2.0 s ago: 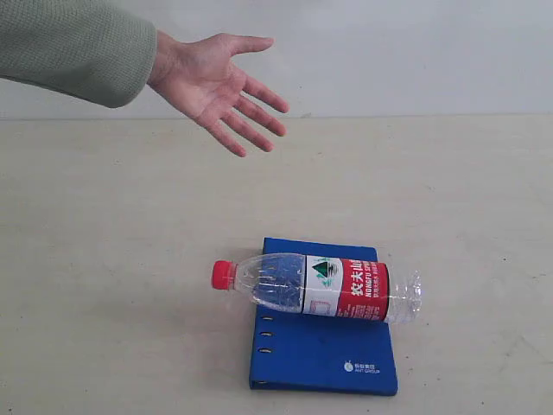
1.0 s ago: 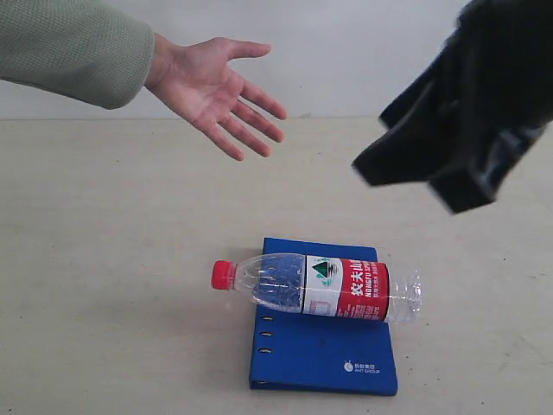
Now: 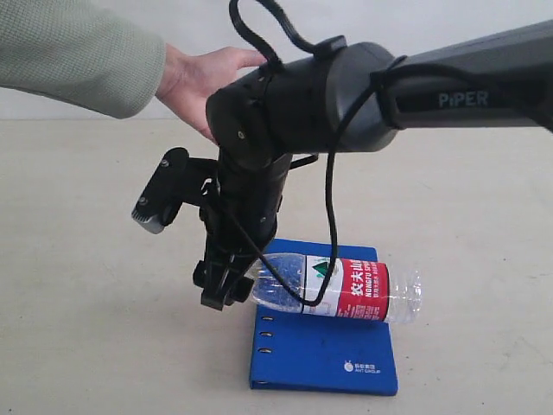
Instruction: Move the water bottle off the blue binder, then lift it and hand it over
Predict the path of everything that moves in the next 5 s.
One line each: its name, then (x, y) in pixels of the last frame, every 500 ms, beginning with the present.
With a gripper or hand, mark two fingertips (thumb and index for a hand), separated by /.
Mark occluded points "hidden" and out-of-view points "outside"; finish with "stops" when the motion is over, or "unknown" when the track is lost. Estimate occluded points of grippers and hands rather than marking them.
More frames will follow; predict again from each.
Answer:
clear water bottle with red label: (320, 286) (320, 286) (357, 241) (395, 195) (429, 159) (447, 159) (416, 123) (438, 139) (444, 141) stops
human hand: (270, 58)/(283, 124) (264, 44)/(277, 111) (256, 32)/(273, 101) (247, 20)/(269, 91) (242, 11)/(268, 84) (249, 13)/(274, 87) (245, 16)/(270, 89) (240, 19)/(265, 91) (240, 26)/(263, 97) (240, 34)/(263, 104) (236, 41)/(258, 111)
robot's right gripper: (223, 294)/(246, 234) (218, 298)/(237, 238) (236, 296)/(244, 266) (237, 223)/(243, 197) (372, 79)/(391, 61) (416, 87)/(440, 77) (408, 51)/(434, 47) (432, 73)/(457, 70) (431, 75)/(460, 70) outside outside

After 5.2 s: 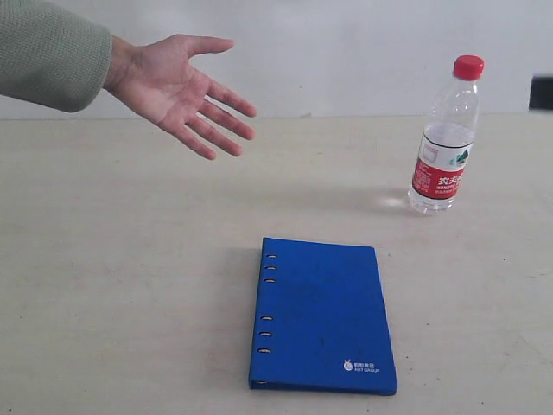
human hand: (232, 43)/(255, 113) (227, 49)/(250, 118) (219, 40)/(243, 108) (229, 40)/(251, 105) (229, 30)/(253, 99) (226, 29)/(251, 99) (227, 34)/(250, 101) (232, 35)/(254, 103) (254, 60)/(274, 123) (265, 28)/(292, 94) (244, 0)/(270, 42)
robot's left gripper: outside outside outside outside (46, 181)/(50, 181) (167, 261)/(169, 261) (199, 289)/(202, 290) (188, 273)/(191, 274) (234, 306)/(238, 307) (223, 311)/(226, 312) (232, 273)/(235, 274)
robot's right gripper: outside (452, 260)/(453, 260) (418, 296)/(418, 296) (417, 293)/(417, 293) (413, 286)/(414, 285) (414, 303)/(414, 303) (403, 309)/(404, 309) (403, 315)/(403, 315) (403, 316)/(404, 316) (398, 306)/(398, 306) (400, 311)/(400, 311)

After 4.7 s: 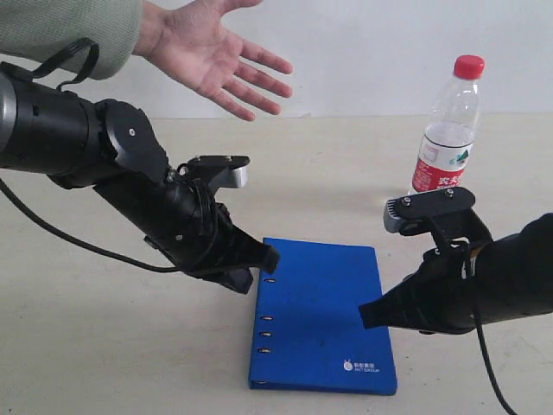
blue binder: (321, 316) (321, 316) (321, 316) (321, 316) (306, 319) (301, 312) (303, 297) (307, 297) (307, 292) (302, 304) (297, 316)
human hand: (263, 0)/(291, 69) (232, 0)/(257, 24) (216, 0)/(246, 58) (244, 0)/(275, 38) (234, 0)/(269, 61) (209, 0)/(239, 42) (206, 0)/(236, 45) (207, 0)/(237, 28) stops
robot's left gripper: (248, 285)/(252, 286) (229, 288)/(233, 289) (226, 305)/(230, 306) (233, 304)/(236, 305) (238, 308)/(241, 309) (235, 312)/(238, 313) (234, 313)/(237, 314) (236, 312)/(239, 314) (235, 311)/(238, 312) (160, 235)/(184, 242) (163, 292)/(207, 303)
robot's right gripper: (400, 312)/(400, 312) (397, 303)/(397, 303) (377, 306)/(377, 306) (398, 310)/(434, 305) (346, 321)/(379, 317) (325, 318)/(357, 318) (295, 285)/(325, 287) (303, 290)/(332, 293) (294, 296)/(296, 296) (295, 223)/(295, 223) (343, 256)/(343, 256)

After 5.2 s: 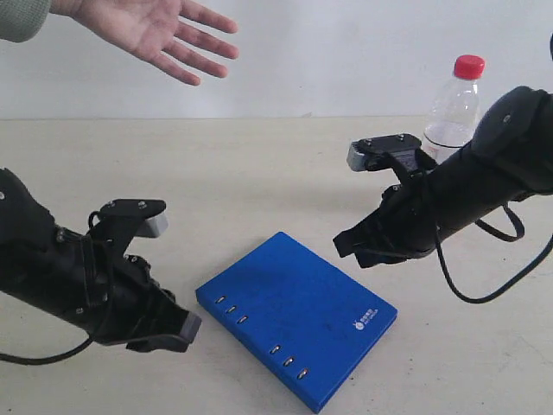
blue binder: (297, 316) (305, 311) (300, 294) (297, 292) (295, 290) (294, 290) (289, 290) (279, 289) (279, 285) (281, 278) (292, 258)
human hand: (207, 0)/(237, 29) (208, 6)/(238, 66) (214, 34)/(240, 106) (223, 40)/(247, 109) (230, 45)/(253, 112) (220, 45)/(244, 113) (206, 47)/(232, 114) (196, 41)/(222, 108) (187, 31)/(215, 98) (190, 32)/(218, 99) (194, 38)/(221, 104)
robot's left gripper: (176, 335)/(192, 340) (204, 359)/(207, 360) (236, 276)/(239, 276) (219, 277)/(222, 277) (217, 293)/(220, 294) (216, 293)/(219, 294) (216, 293)/(219, 294) (216, 295)/(219, 296) (218, 296)/(221, 297) (217, 294)/(220, 295) (209, 259)/(215, 260)
robot's right gripper: (358, 260)/(359, 260) (394, 269)/(394, 269) (368, 331)/(368, 331) (371, 258)/(386, 256) (322, 269)/(358, 273) (320, 276)/(356, 283) (312, 281)/(347, 291) (298, 254)/(332, 264) (270, 262)/(298, 271) (271, 277)/(273, 277) (279, 251)/(280, 251)

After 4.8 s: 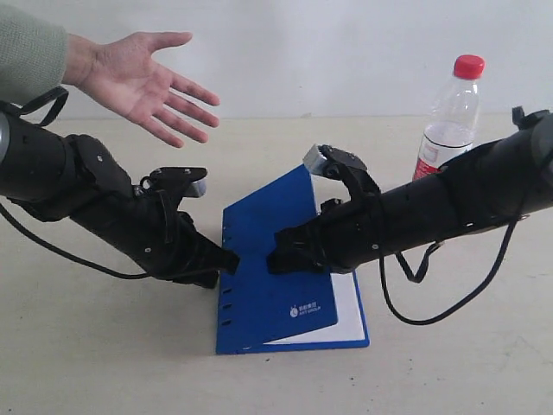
blue binder: (285, 271) (301, 239) (302, 219) (302, 207) (296, 210) (297, 206) (306, 208) (318, 214) (311, 217) (298, 224) (232, 252)
human hand: (191, 36)/(219, 102) (198, 41)/(225, 108) (195, 38)/(223, 105) (183, 14)/(207, 79) (200, 37)/(222, 100) (204, 46)/(225, 107) (197, 42)/(220, 104) (186, 33)/(210, 95) (173, 20)/(199, 81) (155, 4)/(184, 65) (153, 0)/(182, 62)
robot's left gripper: (215, 280)/(218, 280) (187, 211)/(212, 220) (220, 176)/(240, 186) (196, 207)/(218, 223) (250, 210)/(270, 219) (267, 207)/(285, 218) (273, 216)/(277, 218) (273, 210)/(275, 211) (211, 195)/(213, 195) (211, 205)/(213, 205) (160, 233)/(163, 232)
robot's right gripper: (271, 266)/(272, 266) (291, 242)/(291, 242) (296, 226)/(297, 225) (297, 210)/(298, 210) (289, 216)/(289, 215) (283, 211)/(284, 211) (263, 199)/(305, 153) (298, 161)/(303, 158) (337, 176)/(337, 176) (369, 187)/(369, 187) (283, 281)/(283, 281)

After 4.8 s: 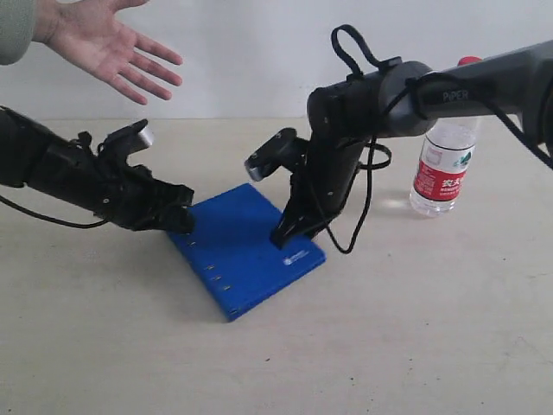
blue binder: (244, 250) (215, 256) (187, 262) (167, 265) (169, 258) (172, 241) (170, 230) (169, 221) (174, 200) (170, 182) (147, 168)
human hand: (152, 0)/(181, 61) (154, 0)/(184, 62) (157, 0)/(187, 62) (159, 4)/(189, 68) (161, 12)/(190, 76) (166, 16)/(194, 80) (171, 8)/(200, 68) (164, 0)/(194, 54) (150, 0)/(180, 45) (138, 0)/(168, 35) (131, 0)/(161, 20)
robot's left gripper: (197, 221)/(199, 221) (117, 230)/(120, 229) (95, 268)/(99, 267) (106, 279)/(109, 278) (109, 278)/(111, 277) (106, 272)/(109, 271) (75, 252)/(110, 229) (127, 252)/(139, 215) (133, 242)/(140, 210) (162, 229)/(163, 225) (121, 255)/(128, 219)
robot's right gripper: (309, 231)/(309, 231) (272, 262)/(272, 262) (223, 251)/(252, 235) (199, 288)/(230, 276) (142, 244)/(177, 237) (164, 251)/(165, 251) (156, 214)/(156, 214) (155, 196)/(155, 196) (140, 177)/(140, 177) (139, 143)/(141, 143) (118, 123)/(120, 123)

